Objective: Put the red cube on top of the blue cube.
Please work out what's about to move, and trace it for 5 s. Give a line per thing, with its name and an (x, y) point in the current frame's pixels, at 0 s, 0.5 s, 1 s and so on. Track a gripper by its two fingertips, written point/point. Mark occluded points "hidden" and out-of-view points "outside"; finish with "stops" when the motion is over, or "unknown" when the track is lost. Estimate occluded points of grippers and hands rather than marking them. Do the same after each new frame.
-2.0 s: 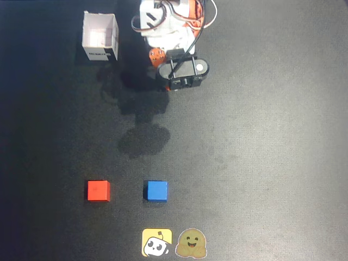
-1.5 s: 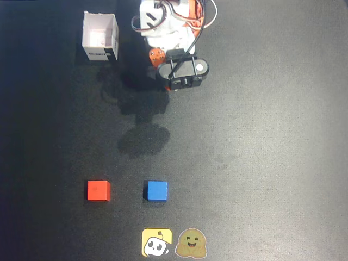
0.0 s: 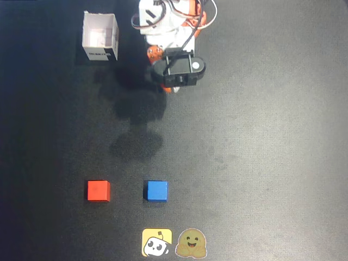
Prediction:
gripper: (172, 90)/(171, 90) (169, 112)/(159, 112) (136, 141)/(123, 138) (109, 159)/(96, 154) (109, 172)/(82, 163) (108, 182)/(80, 177) (110, 183)/(83, 179) (111, 189)/(84, 186) (109, 192)/(83, 190) (110, 193)/(86, 191) (110, 193)/(96, 191)

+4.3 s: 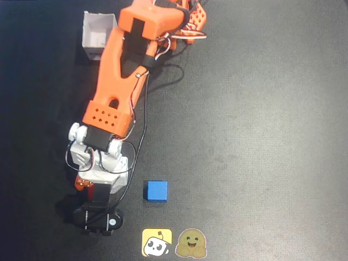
red cube: (99, 191) (100, 191) (100, 191) (102, 185) (104, 182) (126, 181) (148, 181) (153, 183) (154, 186) stops
gripper: (111, 191)/(85, 189) (110, 193)/(94, 191) (110, 193)/(96, 191) (113, 186)/(99, 183) (110, 184)/(96, 180) (140, 186)/(125, 184) (159, 188)/(143, 187) (164, 189)/(149, 189) (163, 193)/(147, 192) (163, 192)/(148, 191) (164, 183)/(150, 183)

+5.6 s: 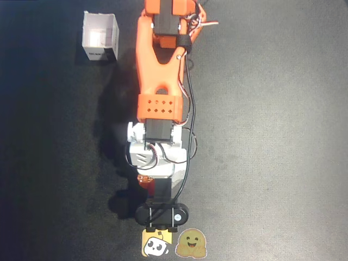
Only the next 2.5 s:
gripper: (168, 186)/(153, 185) (168, 187)/(151, 186) (169, 187)/(147, 187) (174, 190)/(150, 190) (174, 170)/(162, 170) (175, 115)/(175, 115)

